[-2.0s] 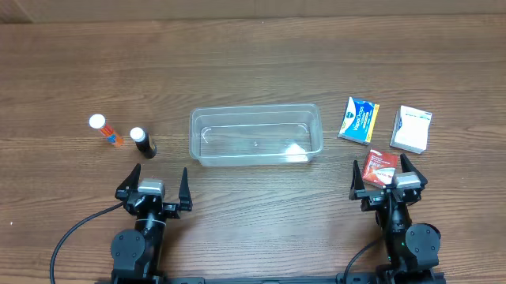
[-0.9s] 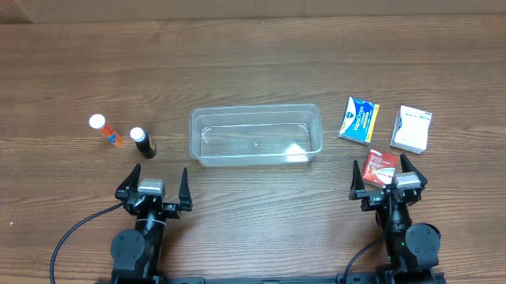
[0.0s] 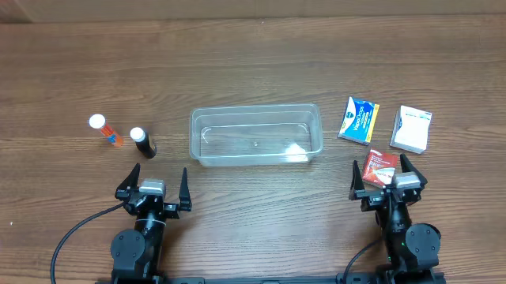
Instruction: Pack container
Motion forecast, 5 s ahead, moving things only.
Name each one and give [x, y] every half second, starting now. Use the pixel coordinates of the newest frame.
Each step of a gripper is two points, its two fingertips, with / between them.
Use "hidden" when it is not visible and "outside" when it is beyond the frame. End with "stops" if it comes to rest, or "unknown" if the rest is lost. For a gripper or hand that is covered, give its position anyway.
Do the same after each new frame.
dark bottle with white cap: [143, 142] [143, 142] hidden [143, 142] [143, 142] [144, 144] [177, 110] [191, 110] [197, 121] [204, 132] [204, 131]
left gripper: [138, 163]/[185, 167] [131, 164]/[179, 165] [126, 150]/[171, 149] [120, 137]/[160, 134] [122, 137]/[157, 132] [130, 140]/[151, 136] [166, 107]/[185, 105] [180, 107]/[199, 105] [187, 117]/[206, 116] [195, 128]/[213, 126] [148, 131]/[172, 123]
right gripper: [356, 160]/[402, 154] [361, 156]/[406, 155] [354, 154]/[395, 157] [362, 151]/[398, 159] stops

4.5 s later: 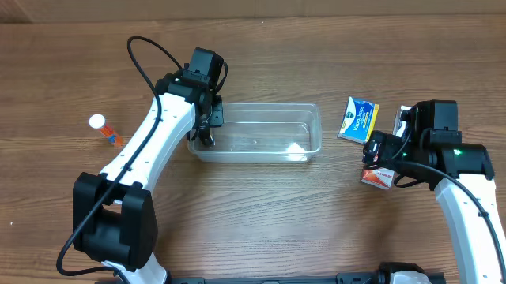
orange tube with white cap: [106, 130] [106, 130] [106, 130] [104, 130] hidden [200, 142] stops
left gripper: [195, 128]/[213, 126] [148, 131]/[172, 123] [101, 134]/[132, 120] [94, 130]/[113, 121] [144, 132]/[162, 129] [191, 139]/[210, 138] [191, 140]/[210, 140] [176, 126]/[217, 125] [154, 124]/[196, 121] [145, 124]/[187, 121] [145, 125]/[187, 121]
right gripper: [365, 150]/[401, 159] [365, 150]/[401, 159] [365, 150]/[401, 159] [365, 150]/[401, 159] [365, 150]/[401, 159] [365, 150]/[401, 159] [365, 150]/[401, 159] [364, 150]/[400, 159] [357, 115]/[396, 129] [346, 106]/[387, 121] [339, 111]/[382, 124]

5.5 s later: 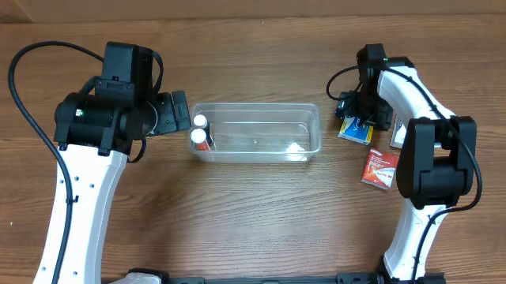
blue and yellow box: [359, 121] [356, 125] [336, 115] [298, 134] [296, 138] stops
white box: [411, 129] [411, 129] [411, 129] [411, 129] [411, 129] [411, 129] [410, 130] [408, 131] [393, 98] [289, 106] [267, 131]
right gripper: [338, 117]/[381, 128] [342, 120]/[372, 129] [321, 112]/[352, 118] [281, 133]/[315, 134] [305, 112]/[341, 118] [366, 89]/[405, 103] [396, 111]/[435, 125] [393, 124]/[426, 133] [378, 93]/[409, 102] [273, 107]/[306, 106] [250, 132]/[283, 130]

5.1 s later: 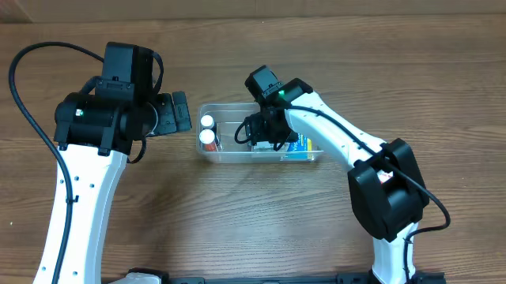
red box: [379, 169] [379, 169] [379, 169] [379, 167] [377, 152] [309, 133] [303, 135] stops
left gripper: [145, 125]/[187, 121] [145, 126]/[187, 122] [145, 126]/[187, 122] [145, 126]/[187, 122] [145, 126]/[187, 122] [145, 126]/[187, 122] [145, 128]/[187, 124] [143, 123]/[185, 119] [137, 162]/[178, 158] [130, 201]/[171, 197] [130, 201]/[171, 197]
right gripper: [251, 136]/[284, 134] [290, 128]/[331, 134] [372, 122]/[411, 138] [359, 162]/[399, 174] [361, 148]/[393, 157] [293, 133]/[325, 133] [291, 119]/[331, 119] [348, 117]/[387, 125] [361, 142]/[403, 149] [371, 167]/[415, 173] [358, 165]/[403, 163]

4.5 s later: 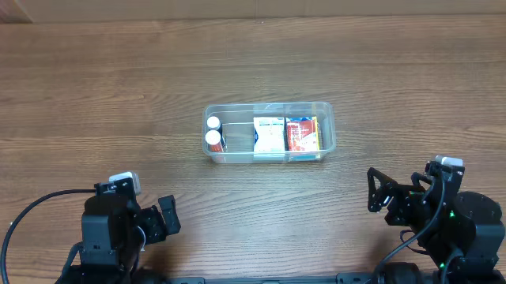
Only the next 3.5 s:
left gripper: [130, 201]/[171, 197] [130, 201]/[171, 197] [130, 201]/[171, 197] [126, 195]/[168, 189] [116, 175]/[159, 165] [128, 166]/[174, 164] [138, 162]/[185, 168] [138, 162]/[185, 168]
right gripper: [371, 167]/[415, 173] [358, 165]/[402, 162] [347, 163]/[392, 153] stops

